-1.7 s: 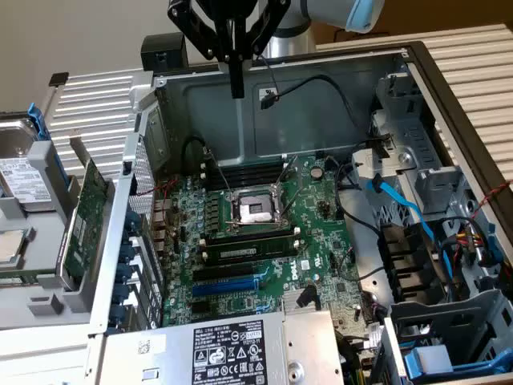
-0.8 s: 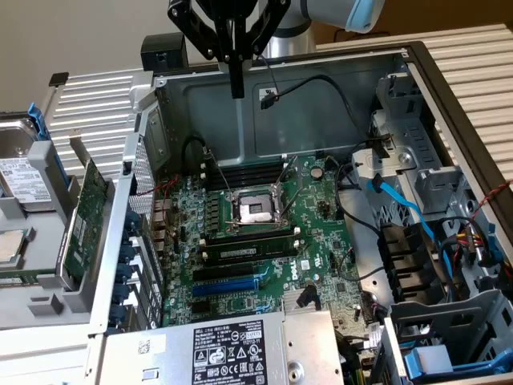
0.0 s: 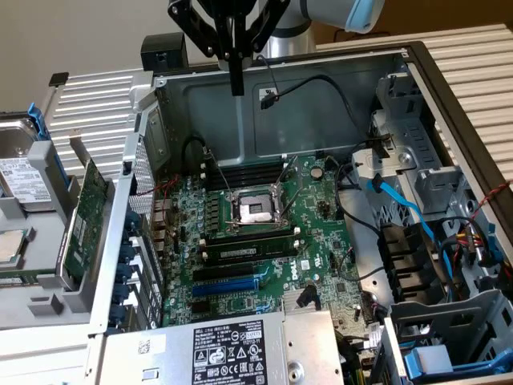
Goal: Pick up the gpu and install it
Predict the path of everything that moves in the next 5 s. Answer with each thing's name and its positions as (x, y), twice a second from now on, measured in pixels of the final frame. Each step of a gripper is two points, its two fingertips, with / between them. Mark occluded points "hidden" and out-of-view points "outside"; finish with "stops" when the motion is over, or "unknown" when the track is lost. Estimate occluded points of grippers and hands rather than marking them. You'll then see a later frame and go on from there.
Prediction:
black robot gripper: (235, 95)/(241, 95) (227, 93)/(233, 93) (219, 92)/(226, 92) (211, 91)/(218, 91) (200, 92)/(207, 91) (186, 93)/(192, 93) (168, 95)/(174, 95) (149, 97)/(155, 97) (130, 100)/(136, 99) (110, 102)/(117, 101) (92, 105)/(98, 104)

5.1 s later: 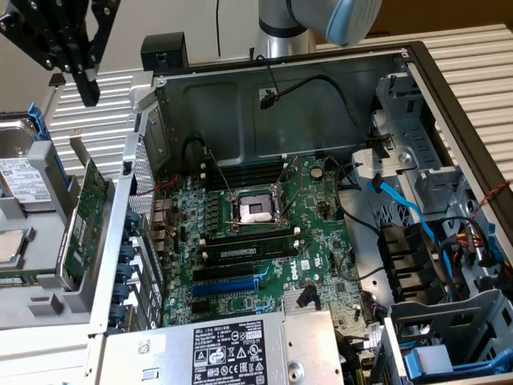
black robot gripper: (88, 105)/(95, 104) (69, 108)/(75, 107) (50, 111)/(56, 110) (31, 113)/(38, 112) (13, 116)/(19, 115) (5, 127)/(11, 126) (2, 133)/(9, 131) (2, 135)/(8, 133) (1, 135)/(12, 132) (0, 135)/(15, 132) (0, 137)/(16, 133)

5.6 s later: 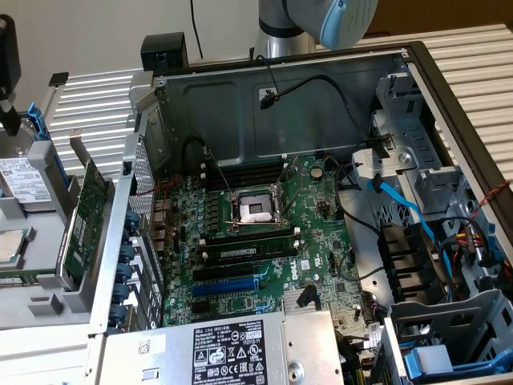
black robot gripper: (0, 140)/(14, 135) (0, 146)/(17, 140) (0, 152)/(19, 146) (0, 159)/(19, 153) (0, 167)/(21, 161) (0, 174)/(25, 169) (2, 181)/(27, 175) (8, 189)/(35, 183) (17, 194)/(43, 188) (23, 200)/(49, 195) (27, 206)/(52, 202)

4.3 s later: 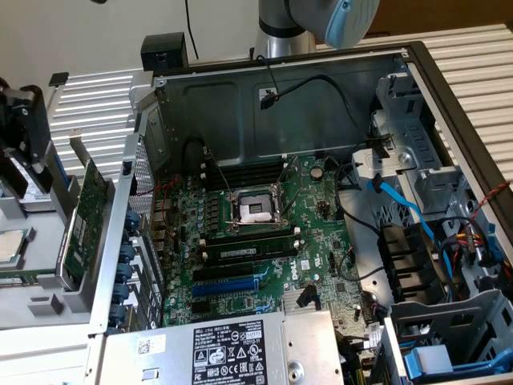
black robot gripper: (22, 197)/(47, 192) (26, 204)/(51, 199) (29, 210)/(53, 205) (30, 216)/(55, 211) (32, 221)/(58, 216) (34, 225)/(62, 219) (36, 229)/(66, 223) (38, 234)/(70, 227) (41, 238)/(74, 232) (44, 242)/(77, 235) (48, 242)/(80, 236)

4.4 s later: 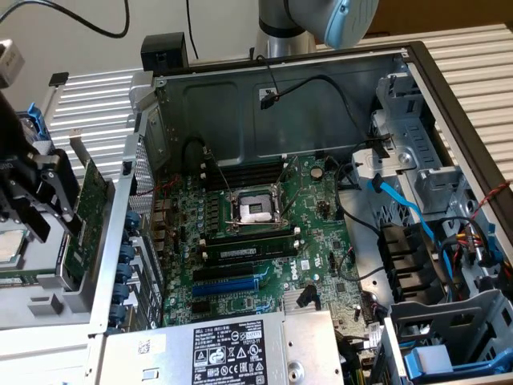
black robot gripper: (43, 241)/(76, 235) (47, 242)/(79, 236) (51, 243)/(82, 236) (54, 244)/(85, 237) (58, 244)/(89, 238) (58, 244)/(89, 238) (56, 243)/(87, 238) (55, 242)/(85, 238) (57, 242)/(84, 238) stops

